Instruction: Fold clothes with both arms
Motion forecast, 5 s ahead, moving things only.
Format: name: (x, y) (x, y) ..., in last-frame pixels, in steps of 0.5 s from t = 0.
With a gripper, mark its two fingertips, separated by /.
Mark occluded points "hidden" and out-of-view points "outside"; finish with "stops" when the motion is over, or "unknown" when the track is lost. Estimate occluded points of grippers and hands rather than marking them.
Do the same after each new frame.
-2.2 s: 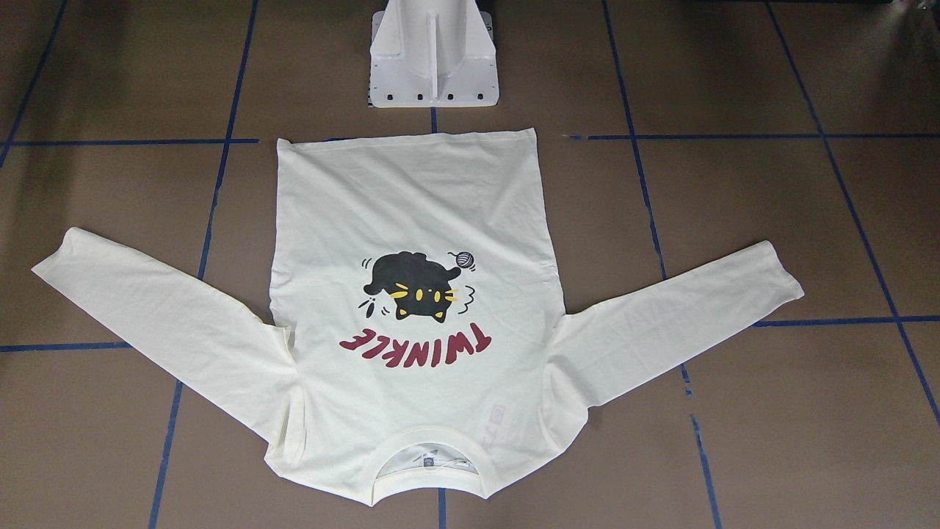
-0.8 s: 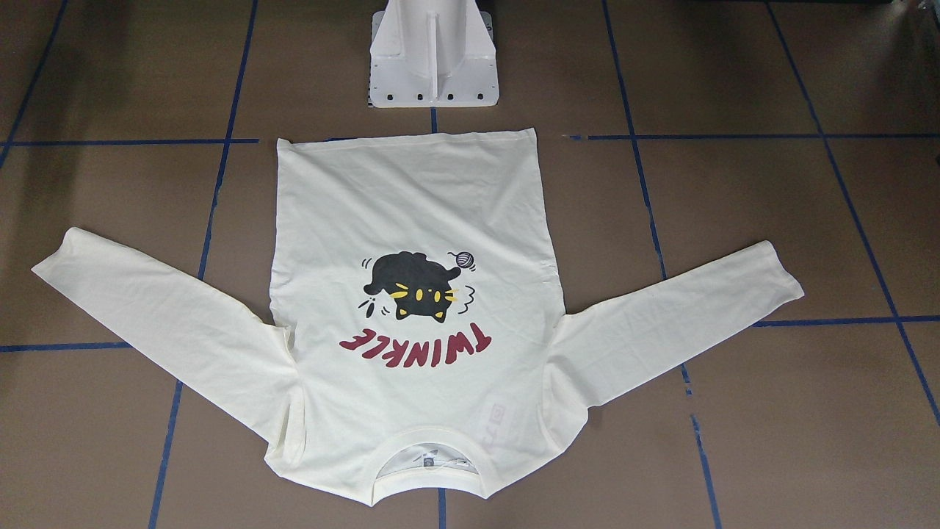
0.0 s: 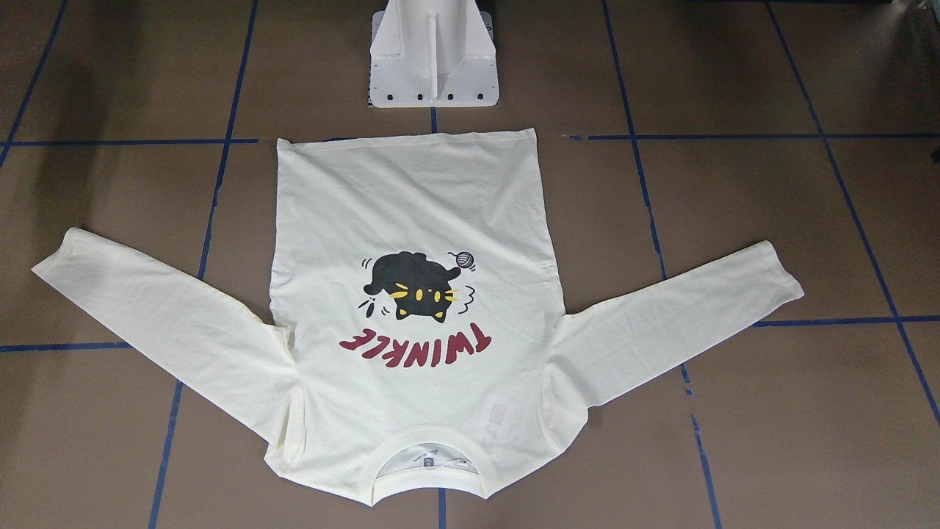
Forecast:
white long-sleeved shirt: (419, 314) (419, 314) (419, 314) (419, 314) (419, 314) (419, 315) (426, 316) (433, 317) (439, 317) stops
robot's right gripper: outside outside (11, 269)/outside (43, 272)/(4, 267) (56, 270)/(23, 267) (53, 271)/(30, 268) (58, 264)/(57, 264) (193, 262)/(193, 262) (385, 273)/(384, 273) (532, 283)/(531, 283) (567, 275)/(567, 275)

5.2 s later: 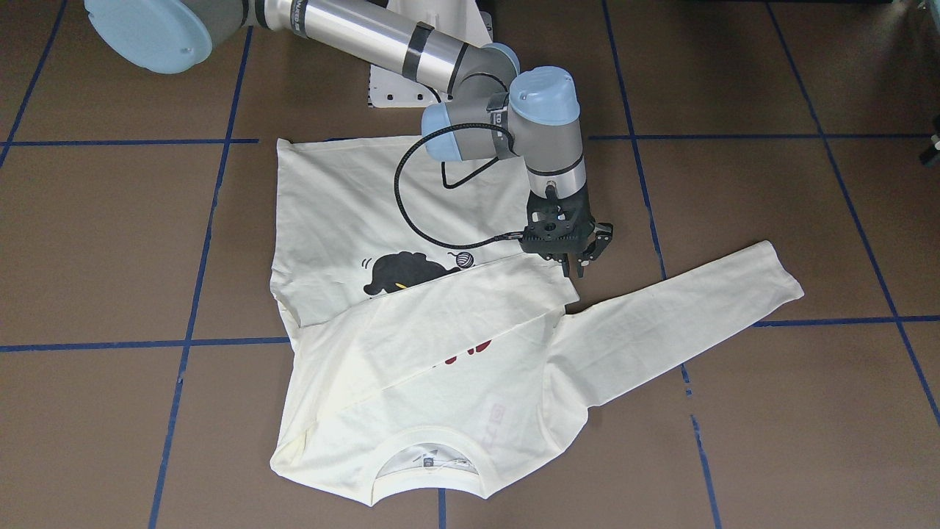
white long-sleeved shirt: (445, 316) (445, 316) (445, 316) (445, 316) (445, 316) (445, 316) (440, 316) (432, 316) (425, 315) stops
robot's left gripper: outside/(925, 164) (922, 205)/(869, 188) (862, 266)/(812, 262) (821, 286)/(779, 284) (798, 290)/(770, 288) (779, 288)/(771, 287) (725, 270)/(724, 270) (502, 248)/(501, 248) (352, 273)/(350, 273) (300, 290)/(299, 290) (290, 290)/(262, 287)
robot's right gripper: (577, 275)/(573, 275) (611, 271)/(561, 270) (465, 270)/(412, 265) (385, 252)/(334, 249) (381, 250)/(331, 248) (385, 249)/(334, 247) (370, 250)/(320, 247) (264, 240)/(213, 239) (105, 219)/(47, 222) (52, 212)/outside (54, 212)/outside

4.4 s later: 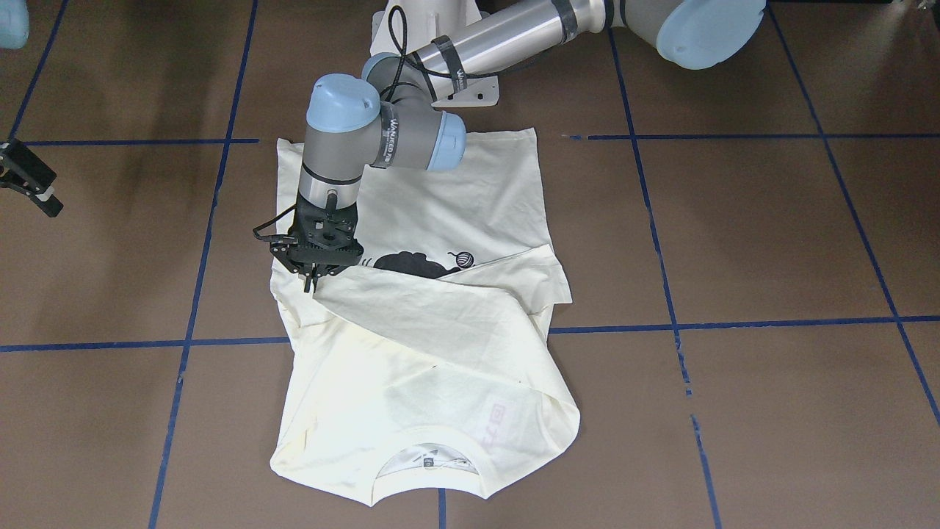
robot's left gripper: (312, 289)/(311, 288) (289, 292)/(275, 290) (318, 269)/(272, 264) (465, 242)/(429, 237) (518, 252)/(484, 248) (524, 255)/(489, 253) (526, 256)/(491, 254) (530, 256)/(494, 253) (541, 232)/(507, 231) (557, 161)/(528, 163) (544, 134)/(519, 139)
robot's right gripper: (57, 213)/outside (49, 212)/outside (121, 210)/(69, 208) (256, 179)/(215, 172) (302, 145)/(265, 139) (299, 145)/(267, 138) (296, 149)/(267, 143) (284, 149)/(282, 148) (288, 142)/(288, 142) (293, 135)/(292, 135) (293, 134)/(293, 134)

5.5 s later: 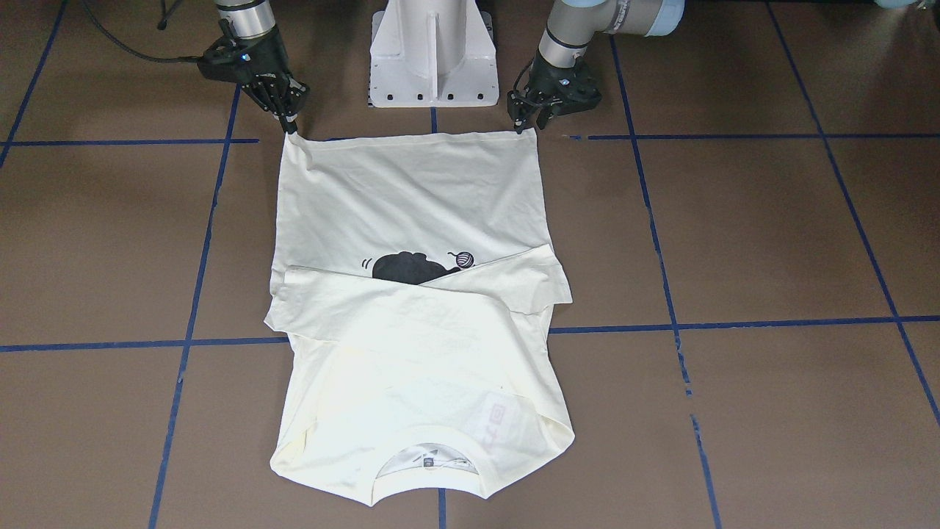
white long-sleeved shirt: (420, 314) (420, 314) (423, 306) (428, 294) (428, 311) (429, 328) (429, 344) (430, 352) stops
robot's left gripper: (538, 128)/(517, 132) (533, 131)/(526, 132) (538, 118)/(538, 118) (554, 98)/(553, 98) (553, 105)/(553, 105) (581, 214)/(580, 214) (602, 329)/(601, 329) (602, 382)/(602, 382) (608, 393)/(602, 394) (634, 351)/(611, 353) (629, 337)/(603, 338)
robot's right gripper: (293, 135)/(292, 134) (292, 135)/(292, 135) (295, 128)/(294, 128) (293, 109)/(293, 109) (294, 103)/(294, 103) (295, 190)/(295, 190) (269, 318)/(268, 317) (265, 396)/(264, 395) (278, 402)/(274, 399) (294, 341)/(265, 330) (295, 270)/(263, 256)

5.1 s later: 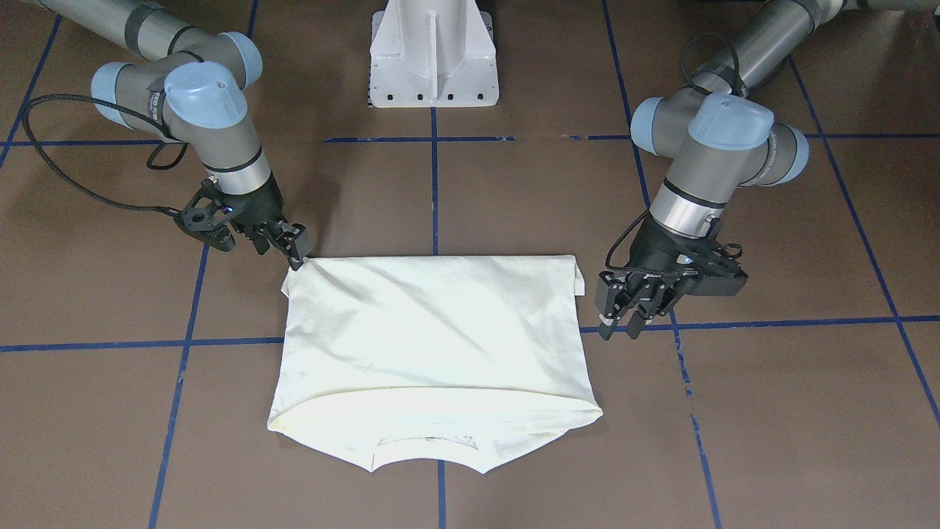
white long-sleeved shirt: (433, 357) (433, 357) (432, 356) (418, 328) (367, 222) (361, 205) (360, 197) (360, 197) (370, 208) (387, 226) (403, 244)
robot's left gripper: (628, 336)/(602, 337) (627, 335)/(601, 335) (631, 334)/(605, 335) (629, 333)/(603, 334) (614, 322)/(588, 321) (556, 266)/(528, 265) (505, 204)/(478, 207) (506, 203)/(476, 207) (515, 214)/(493, 219) (514, 216)/(512, 216) (539, 259)/(537, 260)
robot's right gripper: (297, 268)/(266, 254) (305, 270)/(277, 256) (312, 270)/(293, 259) (316, 235)/(314, 234) (318, 83)/(316, 83) (325, 69)/(308, 66) (306, 112)/(268, 102) (310, 128)/(273, 117) (313, 131)/(275, 120) stops

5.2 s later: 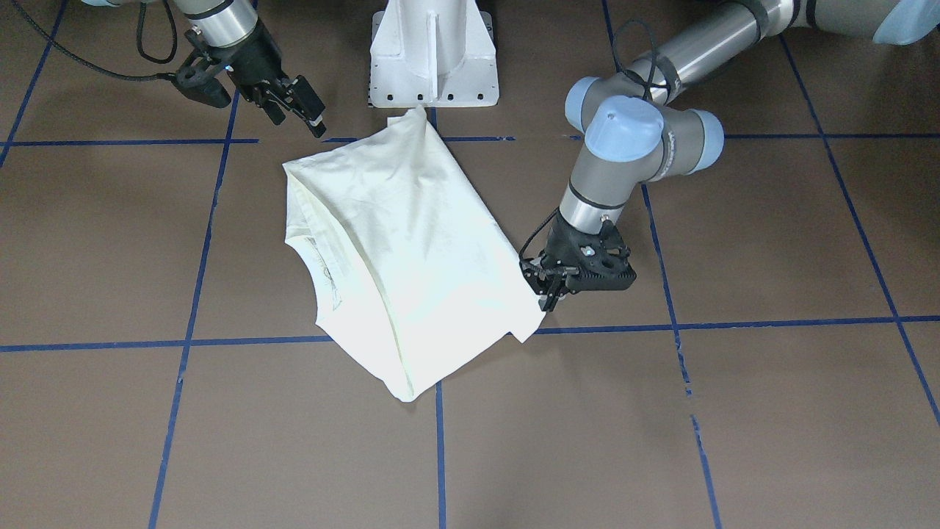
white long-sleeved shirt: (410, 251) (418, 293) stops
robot's left gripper: (544, 301)/(542, 301) (519, 408)/(517, 408) (534, 391)/(509, 390) (589, 335)/(538, 330) (598, 324)/(547, 316) (596, 314)/(544, 308) (595, 304)/(542, 298) stops
robot's right gripper: (321, 135)/(284, 124) (340, 138)/(302, 128) (376, 167)/(336, 156) (380, 198)/(336, 188) (374, 229)/(327, 222) (323, 240)/(274, 234) (341, 215)/(299, 204) (365, 189)/(353, 185) (369, 177)/(360, 174) (367, 179)/(349, 171) (365, 179)/(345, 170)

